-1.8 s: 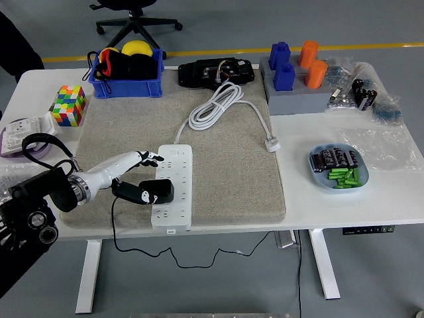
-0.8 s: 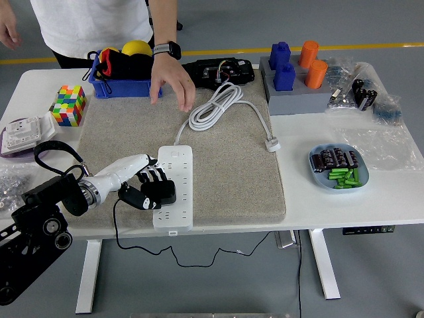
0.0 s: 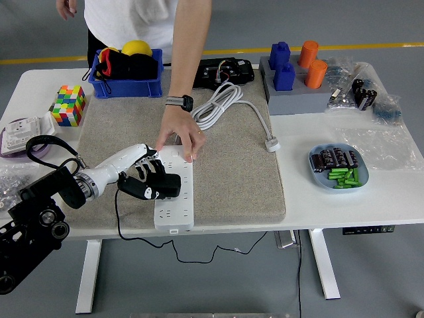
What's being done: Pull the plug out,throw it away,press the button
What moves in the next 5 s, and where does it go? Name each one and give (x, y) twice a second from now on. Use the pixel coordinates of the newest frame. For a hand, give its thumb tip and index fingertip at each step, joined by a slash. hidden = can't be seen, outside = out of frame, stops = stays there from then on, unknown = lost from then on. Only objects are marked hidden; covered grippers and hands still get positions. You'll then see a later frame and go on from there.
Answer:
black power adapter plug: (163, 185) (145, 160) (125, 157) (115, 160) (115, 160) hidden hidden hidden hidden hidden (115, 160)
white and black robot hand: (164, 195)/(164, 174) (147, 170)/(143, 149) (132, 165)/(128, 141) (135, 163)/(132, 127) (157, 154)/(159, 122) (167, 154)/(177, 141) (170, 155)/(180, 151) (169, 156)/(178, 153) (166, 156)/(176, 154) (158, 141)/(168, 136) (144, 130)/(151, 118)
human hand with watch on the right: (157, 151)/(188, 162) (157, 149)/(188, 162) (161, 144)/(191, 159) (174, 133)/(198, 151) (170, 137)/(194, 153) (171, 138)/(194, 153) (171, 138)/(194, 153) (171, 138)/(194, 153) (171, 138)/(195, 153) (172, 137)/(195, 153) (173, 121)/(194, 134)
human hand on the left: (74, 13)/(73, 17) (77, 19)/(77, 24) (74, 25)/(74, 30) (75, 27)/(75, 32) (75, 30)/(76, 35) (77, 30)/(77, 35) (77, 32)/(77, 37) (77, 33)/(78, 37) (79, 33)/(79, 38) (78, 32)/(79, 37) (71, 30)/(72, 36)

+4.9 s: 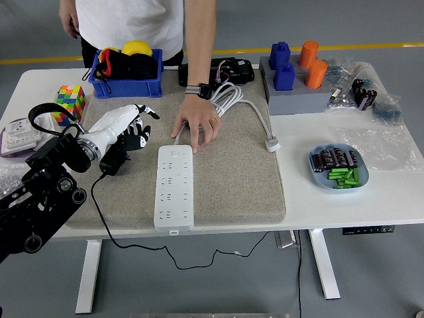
white and black robot hand: (149, 127)/(159, 119) (123, 143)/(117, 114) (95, 129)/(76, 106) (84, 129)/(63, 105) (82, 132)/(63, 106) (82, 132)/(64, 105) (82, 131)/(65, 104) stops
human hand with watch on the right: (172, 137)/(195, 153) (175, 56)/(193, 56) (51, 25)/(66, 15) outside outside outside outside outside outside outside outside
human hand on the left: (78, 30)/(78, 36) (44, 30)/(45, 35) outside outside outside outside outside outside outside outside outside

